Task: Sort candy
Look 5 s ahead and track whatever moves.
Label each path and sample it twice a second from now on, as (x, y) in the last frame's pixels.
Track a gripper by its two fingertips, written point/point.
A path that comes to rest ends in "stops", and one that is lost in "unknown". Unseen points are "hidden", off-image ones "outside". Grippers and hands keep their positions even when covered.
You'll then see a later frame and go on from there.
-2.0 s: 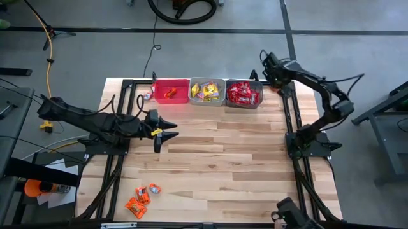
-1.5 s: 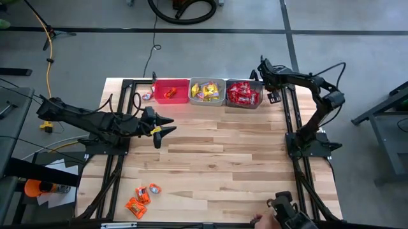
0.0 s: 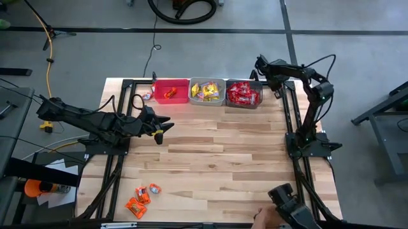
small orange and silver candy: hidden hidden hidden (217, 130) (213, 131) (199, 120) (182, 106) (169, 94) (172, 94) (174, 94) (175, 94)
robot's left gripper: (170, 119)/(174, 124) (166, 113)/(169, 119) (166, 113)/(169, 119) (166, 113)/(169, 119) (167, 113)/(169, 119) (167, 108)/(169, 115) (166, 105)/(168, 112) (165, 105)/(168, 111) (166, 105)/(168, 112) (169, 107)/(171, 114) (182, 115)/(183, 122)
robot's right gripper: (275, 88)/(276, 88) (278, 62)/(278, 63) (247, 77)/(247, 77) (225, 125)/(225, 125) (217, 131)/(217, 131) (195, 105)/(195, 105) (179, 79)/(179, 78) (175, 82)/(179, 80) (186, 104)/(187, 97) (214, 126)/(215, 119) (217, 129)/(217, 120)

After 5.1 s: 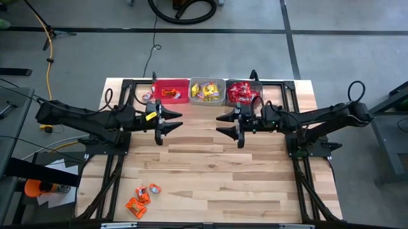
small orange and silver candy: (155, 188) (155, 188) hidden hidden hidden hidden (166, 112) (172, 105) (174, 92) (173, 84) (174, 88)
robot's left gripper: (182, 116)/(183, 123) (177, 145)/(176, 153) (153, 186)/(150, 194) (151, 181)/(148, 188) (151, 181)/(148, 186) (161, 163)/(161, 163) (165, 111)/(165, 111) (173, 118)/(173, 118) (175, 88)/(175, 89) (169, 83)/(173, 85) (178, 94)/(180, 98)
robot's right gripper: (216, 129)/(216, 120) (216, 131)/(217, 122) (217, 131)/(219, 122) (218, 129)/(219, 119) (218, 129)/(220, 120) (218, 129)/(220, 120) (216, 119)/(219, 112) stops

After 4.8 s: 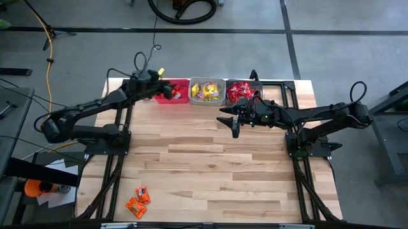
orange wrapped candy: (143, 195) (143, 195) (143, 195) (143, 195) hidden hidden (171, 129) (189, 120) (189, 107) (175, 83) (171, 82)
robot's left gripper: (170, 82)/(176, 85) (179, 120)/(179, 127) (179, 136)/(180, 144) (159, 173)/(157, 181) (143, 189)/(139, 197) (143, 191)/(141, 193) (171, 132)/(171, 133) (190, 119)/(190, 120) (192, 109)/(192, 109) (167, 67)/(168, 68) (164, 80)/(171, 82)
robot's right gripper: (217, 118)/(219, 110) (217, 119)/(219, 112) (217, 131)/(216, 122) (216, 129)/(216, 120) (217, 131)/(218, 122) (218, 131)/(218, 122) (217, 129)/(217, 120) (216, 126)/(216, 116) stops

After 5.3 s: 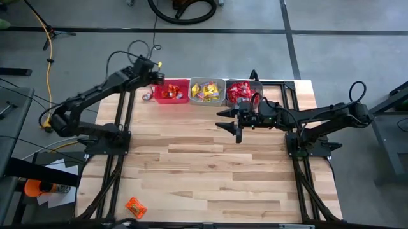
small orange and silver candy: (147, 96) (147, 96) hidden hidden hidden hidden hidden (165, 78) (170, 81) (174, 85) (177, 87)
robot's left gripper: (149, 75)/(157, 76) (140, 90)/(149, 91) (141, 94)/(147, 99) (143, 95)/(147, 102) (142, 98)/(142, 99) (158, 91)/(158, 91) (164, 91)/(164, 91) (166, 85)/(166, 85) (160, 83)/(165, 85) (143, 82)/(150, 83) (146, 88)/(151, 86)

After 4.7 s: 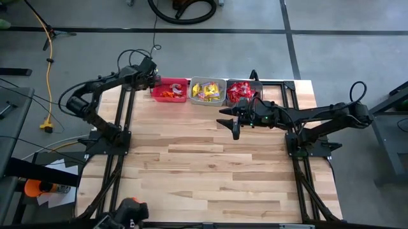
small orange and silver candy: (177, 95) (180, 96) (183, 96) stops
small orange and silver candy: (175, 87) (178, 87) (181, 88) stops
small orange candy: (152, 90) (153, 91) (152, 91) (152, 87) (152, 77) (152, 68) (160, 78) (173, 102) (179, 100) (179, 83) (186, 88)
pink plastic bin: (170, 90) (172, 91) (176, 91) stops
robot's left gripper: (143, 86)/(149, 86) (148, 89)/(154, 87) (154, 87)/(160, 86) (147, 87)/(152, 86) (149, 90)/(155, 90) (150, 81)/(151, 81) (166, 83)/(166, 83) (179, 120)/(179, 120) (178, 100)/(178, 100) (176, 86)/(177, 86) (175, 87)/(180, 88)
robot's right gripper: (217, 120)/(219, 112) (217, 120)/(219, 112) (217, 121)/(219, 113) (217, 121)/(219, 113) (217, 120)/(220, 112) (217, 120)/(220, 112) (217, 122)/(219, 114) (217, 132)/(216, 122) (216, 128)/(216, 119) (216, 125)/(216, 116) (216, 124)/(216, 115)

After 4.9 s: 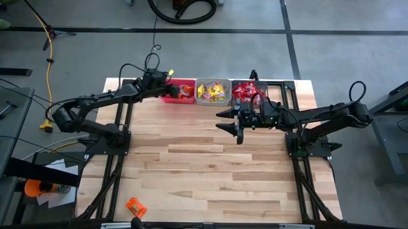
robot's left gripper: (174, 88)/(179, 89) (181, 107)/(182, 110) (185, 118)/(186, 126) (163, 164)/(162, 171) (135, 199)/(131, 206) (134, 196)/(130, 203) (135, 196)/(132, 202) (133, 200)/(133, 200) (146, 178)/(146, 178) (139, 195)/(138, 199) (136, 190)/(134, 198)

